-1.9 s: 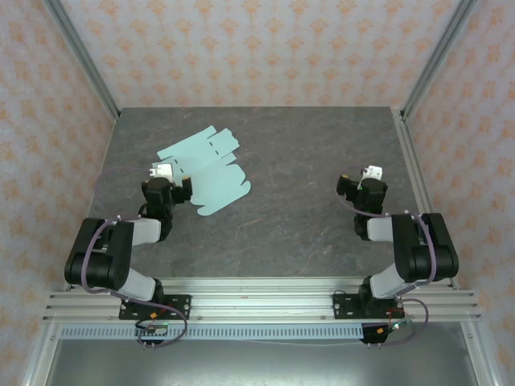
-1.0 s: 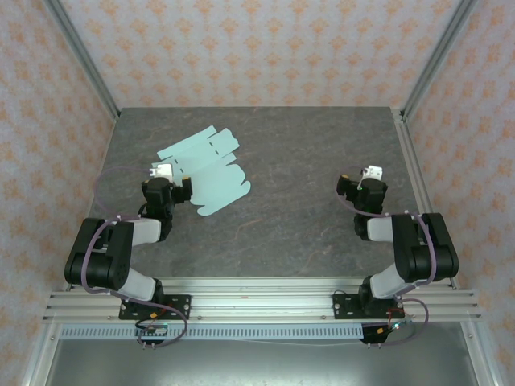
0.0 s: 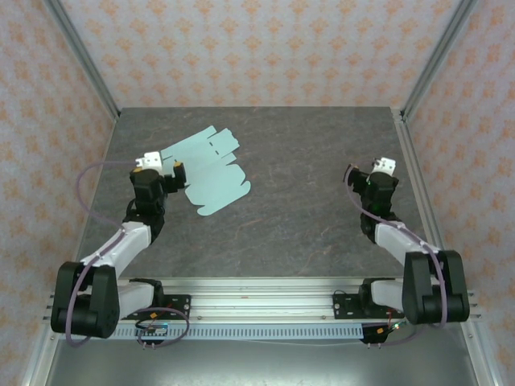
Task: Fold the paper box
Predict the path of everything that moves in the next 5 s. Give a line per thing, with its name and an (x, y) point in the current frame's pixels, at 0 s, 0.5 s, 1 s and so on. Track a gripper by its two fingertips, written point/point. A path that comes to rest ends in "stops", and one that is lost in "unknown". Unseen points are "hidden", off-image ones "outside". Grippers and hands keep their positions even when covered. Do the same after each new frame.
light blue paper box blank: (205, 169) (205, 169) (205, 169) (206, 168) (209, 166) (241, 167) (253, 166) (257, 170) stops
robot's left gripper: (145, 169)/(175, 164) (137, 145)/(166, 133) (131, 165)/(152, 147) (149, 180)/(165, 165) (168, 170)/(173, 166) (204, 150)/(204, 150) (221, 145)/(221, 145) (225, 146)/(225, 146) (224, 146)/(224, 146) (230, 150)/(230, 150) (236, 158)/(239, 159)
robot's right gripper: (356, 166)/(383, 175) (350, 162)/(378, 172) (340, 165)/(368, 174) (334, 168)/(361, 176) (331, 167)/(358, 176) (310, 155)/(335, 159) (277, 136)/(297, 128) (271, 143)/(283, 136) (273, 152)/(276, 150) (275, 150)/(275, 150) (277, 146)/(277, 146)

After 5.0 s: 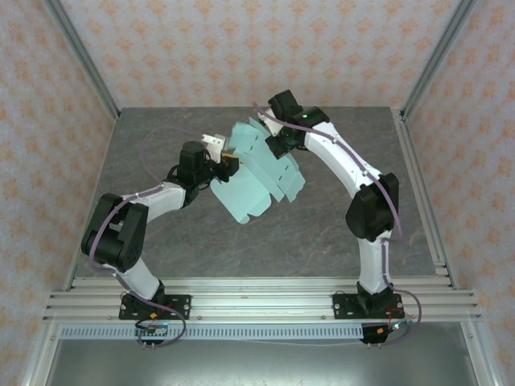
light blue paper box blank: (257, 170) (258, 171) (258, 178) (255, 180) (251, 182) (250, 184) (251, 187) (251, 188) (251, 187) (250, 186) (260, 180)
robot's left gripper: (236, 158)/(239, 159) (230, 157)/(241, 159) (195, 142)/(215, 143) (209, 135)/(219, 147) (226, 143)/(232, 155) (228, 136)/(233, 149) (231, 143)/(233, 149) (229, 146)/(231, 154) (226, 147)/(228, 153) (229, 146)/(230, 149) (231, 151)/(231, 151)
robot's right gripper: (277, 146)/(277, 146) (274, 146)/(274, 146) (268, 147)/(268, 146) (263, 157)/(263, 157) (260, 153)/(260, 153) (259, 155)/(260, 154) (259, 157)/(260, 157) (260, 159)/(260, 159) (259, 158)/(259, 158) (259, 158)/(259, 158) (258, 161)/(266, 146)

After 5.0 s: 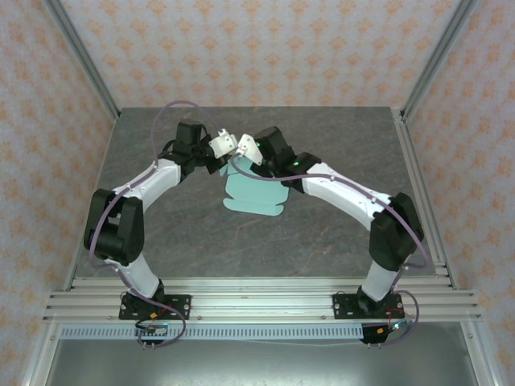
light blue paper box blank: (260, 180) (262, 180) (262, 179) (263, 179) (263, 179) (263, 180) (265, 182) (266, 183) (267, 182) (269, 179) (270, 177)
robot's right gripper: (258, 161)/(266, 146) (297, 137)/(315, 130) (281, 139)/(294, 140) (275, 147)/(291, 149) (274, 148)/(293, 150) (274, 152)/(290, 155) (273, 146)/(290, 152) (274, 151)/(290, 157) (294, 135)/(309, 142) (289, 137)/(302, 144) (280, 134)/(295, 139)

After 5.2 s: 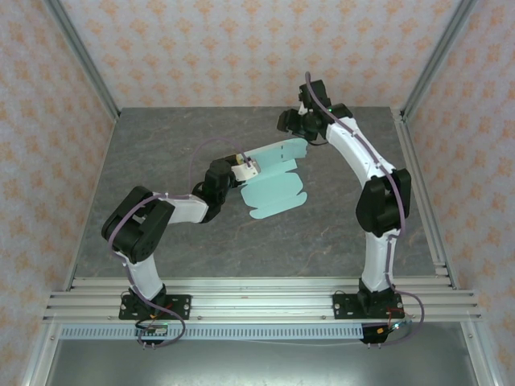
robot's right gripper: (281, 127)/(296, 132) (273, 139)/(287, 143) (273, 147)/(281, 151) (280, 146)/(293, 152) (299, 156)/(306, 161) (290, 151)/(297, 155) (290, 153)/(298, 158) (291, 157)/(300, 162) (287, 156)/(293, 159) (281, 160)/(288, 163) (280, 157)/(287, 159)

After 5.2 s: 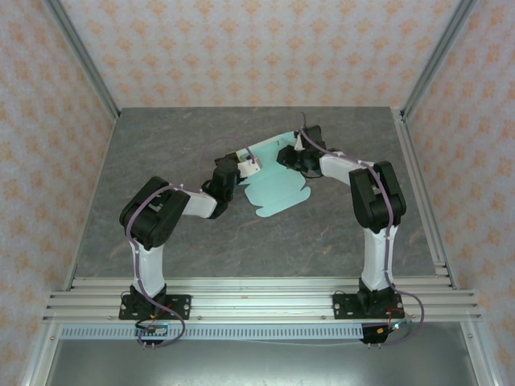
light blue paper box blank: (273, 173) (272, 172) (275, 173) (276, 174) (277, 174) (278, 176) (278, 177) (279, 177) (279, 177) (280, 181) (282, 184)
robot's left gripper: (236, 154)/(236, 154) (235, 154)/(235, 154) (237, 156)/(237, 156) (237, 157)/(238, 157) (238, 157)/(238, 157) (237, 158)/(237, 158) (238, 158)/(238, 158) (239, 158)/(239, 158) (240, 158)/(240, 158) (242, 157)/(242, 157) (247, 159)/(247, 159)
robot's right gripper: (278, 159)/(284, 161) (274, 158)/(281, 161) (286, 143)/(297, 148) (310, 126)/(319, 132) (296, 120)/(310, 129) (287, 138)/(298, 147) (289, 138)/(298, 145) (297, 133)/(307, 142) (298, 128)/(309, 133) (282, 132)/(292, 136) (283, 149)/(294, 154)

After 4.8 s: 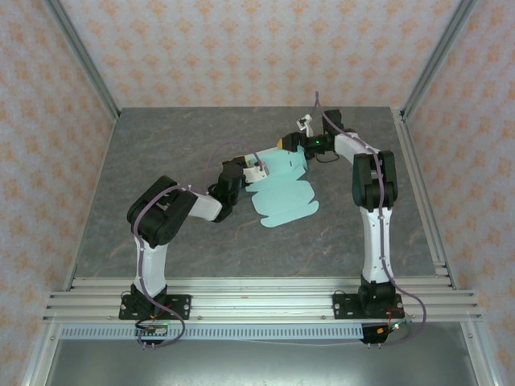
light blue paper box blank: (280, 184) (286, 183) (287, 183) (288, 182) (289, 181) (289, 180) (289, 180) stops
robot's right gripper: (278, 147)/(288, 152) (285, 146)/(297, 149) (289, 149)/(302, 154) (291, 149)/(304, 153) (297, 152)/(310, 157) (299, 151)/(308, 156) (301, 154)/(306, 158) (301, 152)/(305, 155) (300, 152)/(302, 154) (310, 146)/(313, 147) (319, 135)/(326, 138)

